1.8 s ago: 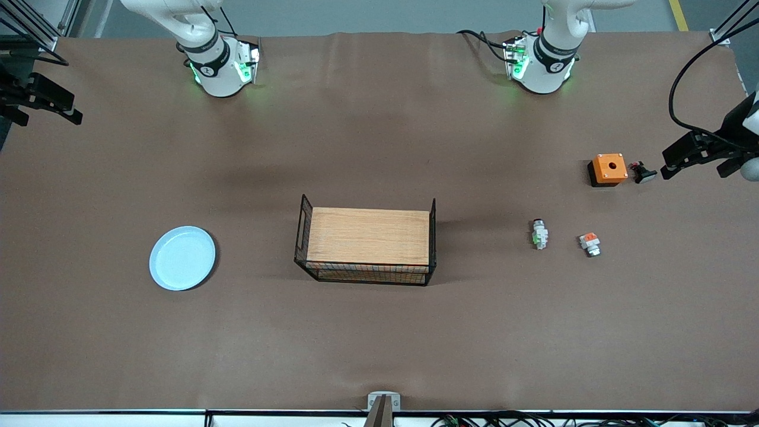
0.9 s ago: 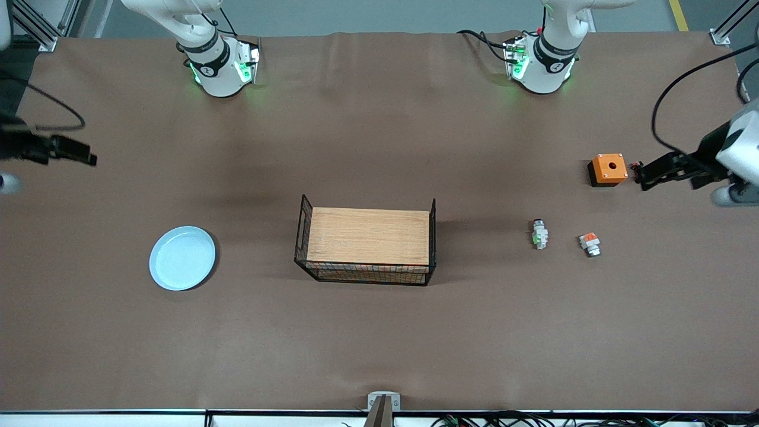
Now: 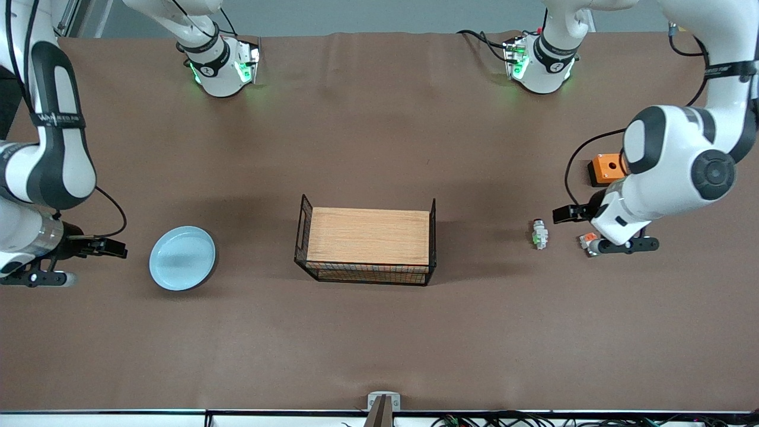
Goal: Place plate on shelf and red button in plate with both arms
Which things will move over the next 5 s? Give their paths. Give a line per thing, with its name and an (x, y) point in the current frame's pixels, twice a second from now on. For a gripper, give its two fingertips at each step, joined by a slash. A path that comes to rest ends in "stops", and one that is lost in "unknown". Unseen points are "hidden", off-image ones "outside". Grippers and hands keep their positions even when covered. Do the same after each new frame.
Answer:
light blue plate: (183, 259) (183, 259) (183, 259) (181, 259) (179, 258) (171, 242) (173, 206) (234, 178) (306, 180) (340, 196) (357, 214)
red button with white-green body: (540, 234) (540, 234) (540, 234) (540, 234) (540, 234) (540, 236) (550, 237) (574, 235) (575, 224) (536, 219) (482, 219)
robot's left gripper: (556, 221)/(590, 219) (539, 236)/(572, 235) (532, 239)/(564, 240) (526, 243)/(557, 244) (529, 241)/(547, 242) (533, 242)/(543, 242) (541, 247)/(553, 248) (564, 242)/(578, 242) (572, 238)/(584, 233) (543, 226)/(551, 215) (487, 228)/(490, 214)
robot's right gripper: (87, 254)/(123, 255) (110, 258)/(143, 258) (130, 262)/(160, 260) (140, 263)/(163, 261) (149, 263)/(152, 263) (139, 247)/(140, 247) (130, 198)/(131, 199) (199, 143)/(200, 145) (302, 137)/(302, 138) (343, 171)/(343, 172) (357, 188)/(357, 189)

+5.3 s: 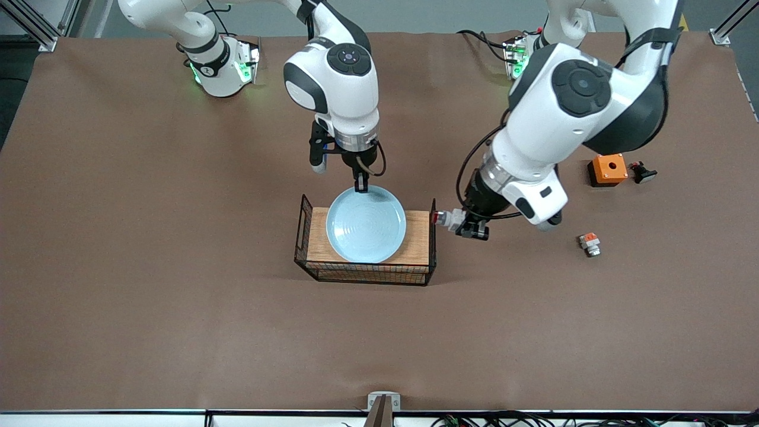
red button with white-green body: (451, 219) (426, 222) (401, 225) (393, 224) (384, 224) (377, 224) (370, 228) stops
robot's left gripper: (462, 234)/(462, 219) (425, 236)/(425, 222) (413, 238)/(414, 225) (409, 236)/(409, 222) (395, 230)/(396, 217) (385, 236)/(385, 223) (377, 238)/(378, 226) (379, 241)/(379, 229) (377, 246)/(379, 225) (385, 252)/(390, 217) (462, 239)/(474, 201)
robot's right gripper: (363, 189)/(363, 190) (364, 193)/(364, 194) (363, 192)/(364, 201) (362, 183)/(362, 213) (354, 182)/(363, 213) (296, 191)/(325, 217) (187, 201)/(229, 213) (107, 194)/(153, 198) (51, 193)/(98, 195) (39, 190)/(87, 192) (37, 170)/(86, 174)

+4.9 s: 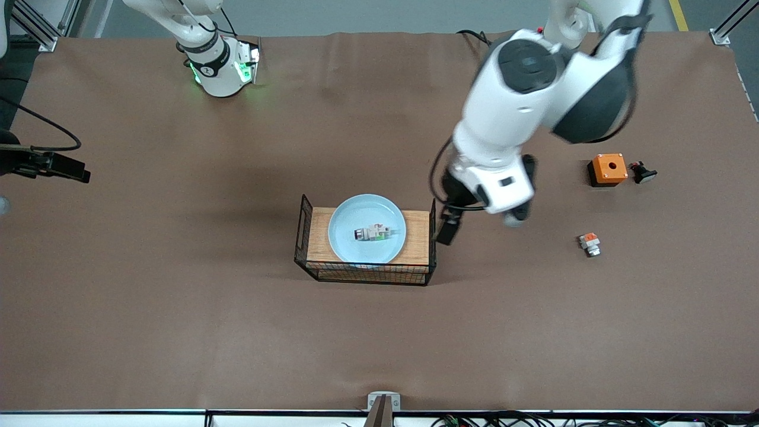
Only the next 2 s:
robot's left gripper: (441, 240)/(452, 202) (544, 218)/(567, 182) (618, 174)/(658, 155) (649, 165)/(690, 153) (656, 172)/(698, 164)
robot's right gripper: (38, 173)/(87, 177) (27, 153)/(78, 159) (18, 129)/(69, 135) (9, 118)/(61, 125) (16, 123)/(67, 130)

